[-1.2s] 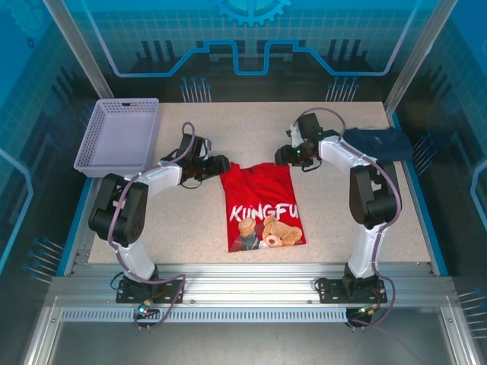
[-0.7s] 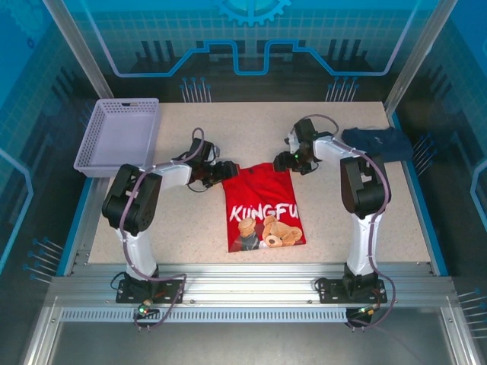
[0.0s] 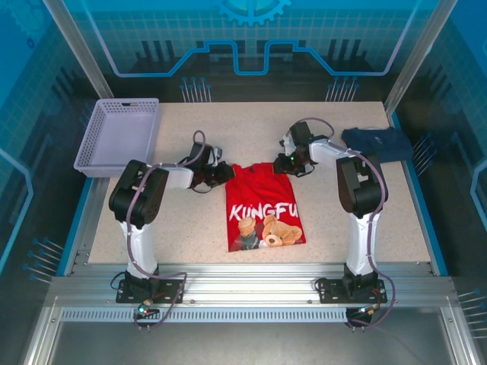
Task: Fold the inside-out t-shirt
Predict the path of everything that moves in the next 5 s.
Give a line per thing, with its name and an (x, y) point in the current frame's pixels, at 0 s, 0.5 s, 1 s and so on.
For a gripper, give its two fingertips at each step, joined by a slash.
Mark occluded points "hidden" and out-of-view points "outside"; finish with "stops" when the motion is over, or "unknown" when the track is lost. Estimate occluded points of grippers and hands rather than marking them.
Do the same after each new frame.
red printed t-shirt: (263, 207) (265, 199) (261, 164) (254, 111) (255, 96) (253, 129) (257, 116) (259, 178) (261, 197) (257, 187) (254, 180)
robot's left gripper: (233, 177)/(234, 176) (232, 172)/(232, 171) (231, 132)/(231, 132) (220, 79)/(221, 79) (221, 74)/(221, 74) (214, 91)/(214, 91) (222, 86)/(222, 86) (232, 196)/(232, 196) (233, 191)/(233, 191) (225, 180)/(225, 180) (217, 172)/(225, 168)
robot's right gripper: (275, 172)/(280, 173) (283, 166)/(284, 166) (283, 133)/(284, 133) (287, 82)/(287, 82) (285, 72)/(285, 71) (289, 92)/(290, 92) (285, 79)/(285, 79) (290, 186)/(290, 186) (290, 185)/(291, 185) (279, 170)/(281, 170) (277, 160)/(286, 160)

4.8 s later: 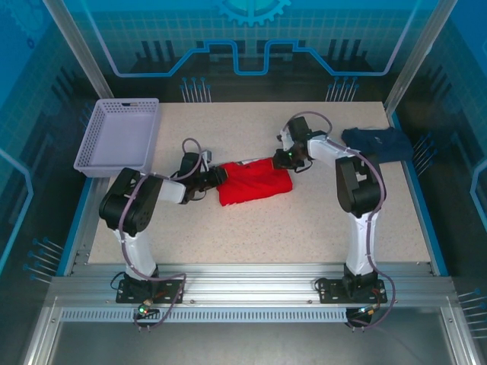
red printed t-shirt: (254, 181) (254, 179) (254, 179) (260, 177) (274, 170) (308, 157) (347, 142) (368, 137) (374, 139) (377, 141) (377, 144)
robot's left gripper: (221, 176)/(225, 174) (212, 170)/(223, 164) (206, 176)/(220, 170) (203, 180)/(218, 174) (196, 178)/(211, 172) (193, 179)/(209, 174) (194, 180)/(209, 174) (195, 181)/(211, 175) (196, 180)/(211, 174) (196, 181)/(212, 175) (192, 179)/(209, 172)
robot's right gripper: (275, 166)/(280, 166) (283, 156)/(298, 157) (273, 173)/(287, 175) (270, 175)/(275, 176) (287, 167)/(288, 168) (338, 132)/(339, 131) (366, 116)/(367, 116) (388, 113)/(390, 113) (399, 124)/(400, 123) (397, 130)/(409, 126) (341, 136)/(365, 129)

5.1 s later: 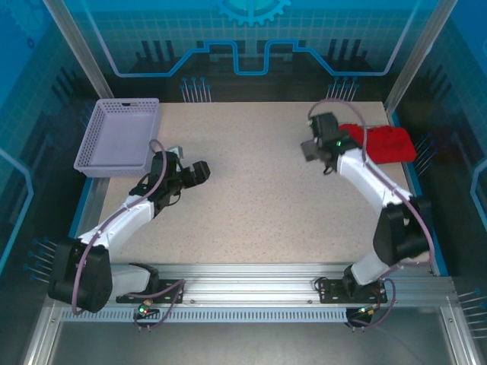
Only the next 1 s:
robot's left gripper: (182, 175)/(204, 168) (156, 176)/(183, 173) (155, 172)/(180, 171)
robot's right gripper: (314, 148)/(341, 139) (309, 179)/(334, 171) (315, 172)/(341, 169)

